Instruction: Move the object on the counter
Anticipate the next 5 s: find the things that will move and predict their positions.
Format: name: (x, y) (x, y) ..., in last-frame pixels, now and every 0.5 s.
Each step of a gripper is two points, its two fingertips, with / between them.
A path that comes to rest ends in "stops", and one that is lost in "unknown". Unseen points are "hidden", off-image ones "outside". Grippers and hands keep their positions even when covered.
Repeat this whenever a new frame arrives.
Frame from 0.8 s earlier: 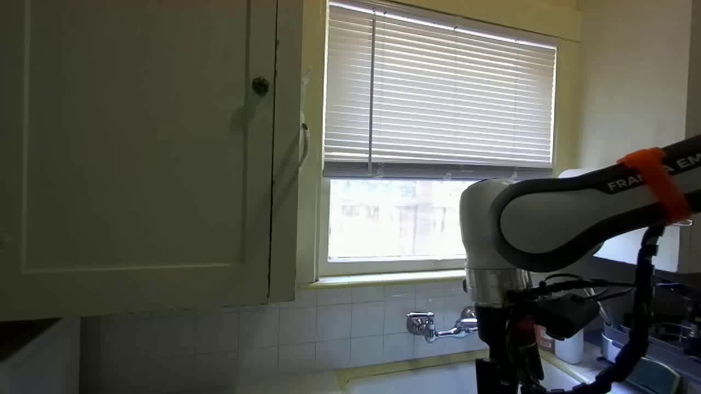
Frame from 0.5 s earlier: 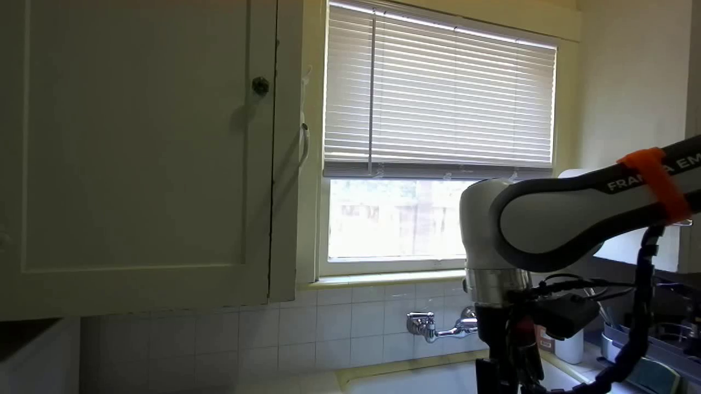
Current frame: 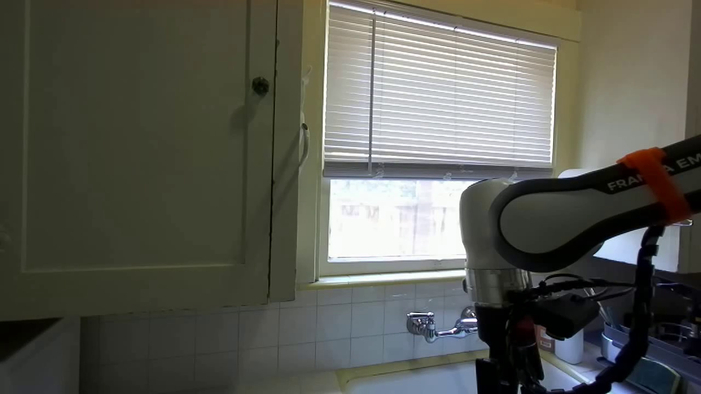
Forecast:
gripper: outside outside outside outside outside (374, 392)/outside (361, 393)/outside (343, 393)/outside outside outside outside

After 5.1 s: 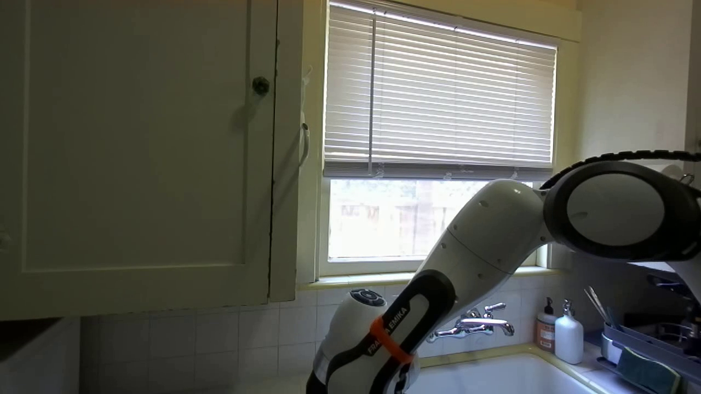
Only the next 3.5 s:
gripper: outside outside outside outside outside outside outside (360, 379)/(333, 392)

